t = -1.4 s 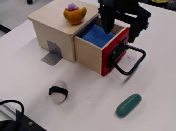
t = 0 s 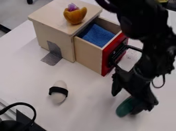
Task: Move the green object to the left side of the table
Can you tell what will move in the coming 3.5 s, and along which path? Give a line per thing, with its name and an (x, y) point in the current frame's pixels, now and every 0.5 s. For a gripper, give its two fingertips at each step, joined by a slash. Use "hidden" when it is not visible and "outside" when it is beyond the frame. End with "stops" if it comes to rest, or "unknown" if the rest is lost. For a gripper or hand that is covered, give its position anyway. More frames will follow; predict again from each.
green toy cucumber: (129, 105) (128, 103) (122, 91) (79, 79) (37, 74) (29, 71) (35, 75) (36, 80)
black robot gripper: (114, 95)/(133, 114) (116, 99)/(130, 113) (112, 91)/(124, 101) (70, 78)/(82, 88) (29, 75)/(41, 83) (21, 72)/(32, 78) (23, 72)/(35, 80) (20, 66)/(36, 77)

